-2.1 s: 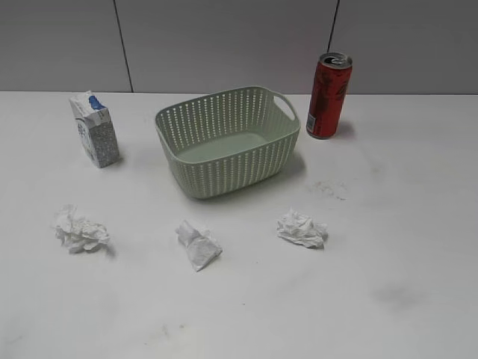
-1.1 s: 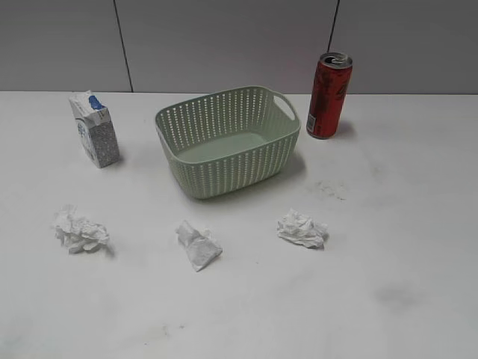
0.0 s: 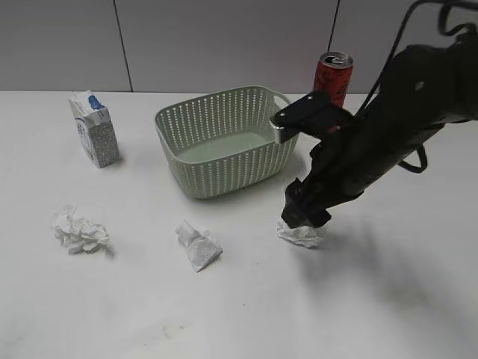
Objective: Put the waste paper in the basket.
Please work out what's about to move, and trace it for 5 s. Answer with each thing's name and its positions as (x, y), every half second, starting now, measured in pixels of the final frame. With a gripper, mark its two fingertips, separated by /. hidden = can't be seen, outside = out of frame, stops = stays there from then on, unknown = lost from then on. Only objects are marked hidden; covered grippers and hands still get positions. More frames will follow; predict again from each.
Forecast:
crumpled white paper wad: (302, 229) (300, 230) (312, 228) (302, 217) (292, 206) (283, 195) (273, 184) (263, 174) (253, 163) (246, 155) (246, 155)
robot's right gripper: (291, 218)/(319, 194) (292, 243)/(313, 221) (308, 234)/(309, 233) (263, 78)/(264, 78) (235, 83)/(242, 80) (219, 118)/(251, 106) (277, 65)/(311, 61) (399, 79)/(438, 74) (465, 126)/outside outside outside

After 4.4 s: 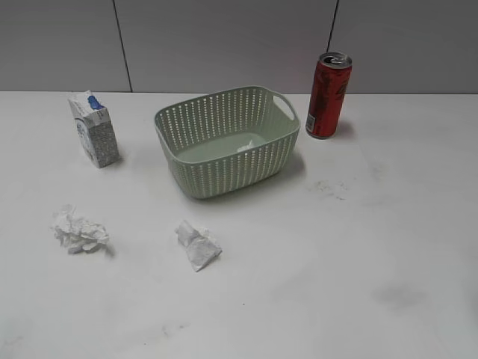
robot's left gripper: outside outside outside outside outside outside outside/(32, 238) (8, 246)/(39, 250) (3, 242)/(12, 244) outside outside

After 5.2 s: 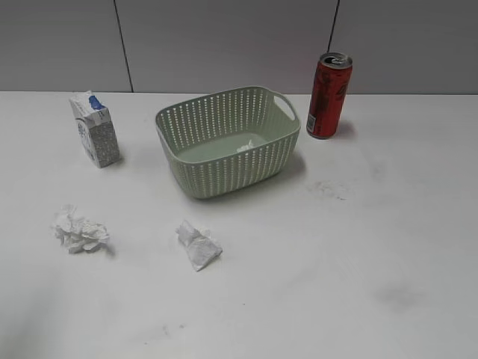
crumpled white paper wad: (80, 230) (80, 230) (80, 230) (80, 230) (80, 230) (80, 230) (79, 233) (78, 236) (74, 236) (83, 193) (146, 51)
robot's left gripper: outside outside outside outside outside outside (53, 182)/(83, 208) (78, 227)/(102, 250) (81, 243)/(95, 257) (95, 212)/(97, 214) (159, 56)/(163, 57)

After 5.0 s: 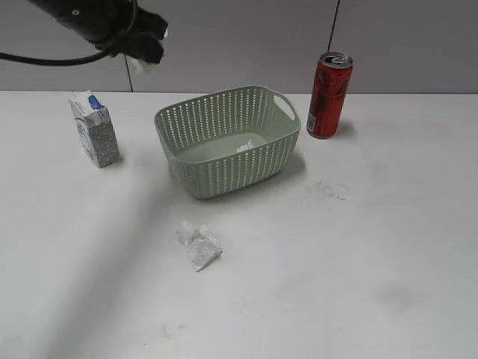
crumpled white paper wad: (146, 51) (196, 100) (218, 141) (217, 155) stops
robot's left gripper: (159, 56)/(163, 57) (224, 63)/(231, 66) (212, 111)/(244, 130) (183, 74)/(213, 90) (81, 31)/(119, 45) outside outside outside stops

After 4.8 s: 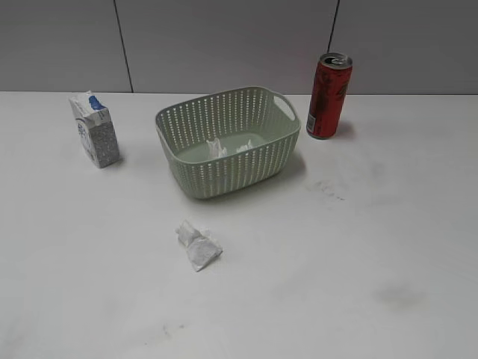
twisted white tissue: (199, 245) (199, 245) (199, 245) (199, 245) (201, 247) (203, 245) (193, 211) (176, 113) (195, 127) (214, 142) (221, 147)
robot's right gripper: outside outside (386, 155)/(428, 152) (220, 222)/(254, 199) (174, 243)/(206, 218) (192, 259)/(217, 236) (187, 232)/(188, 232) (171, 110)/(171, 109) (224, 77)/(224, 77) (220, 126)/(251, 106) (224, 128)/(257, 109)

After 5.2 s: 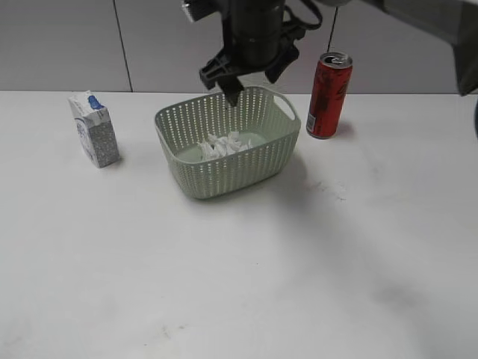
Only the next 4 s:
robot's right gripper: (234, 100)/(269, 81) (331, 18)/(373, 5) (440, 17)/outside outside outside outside outside stops

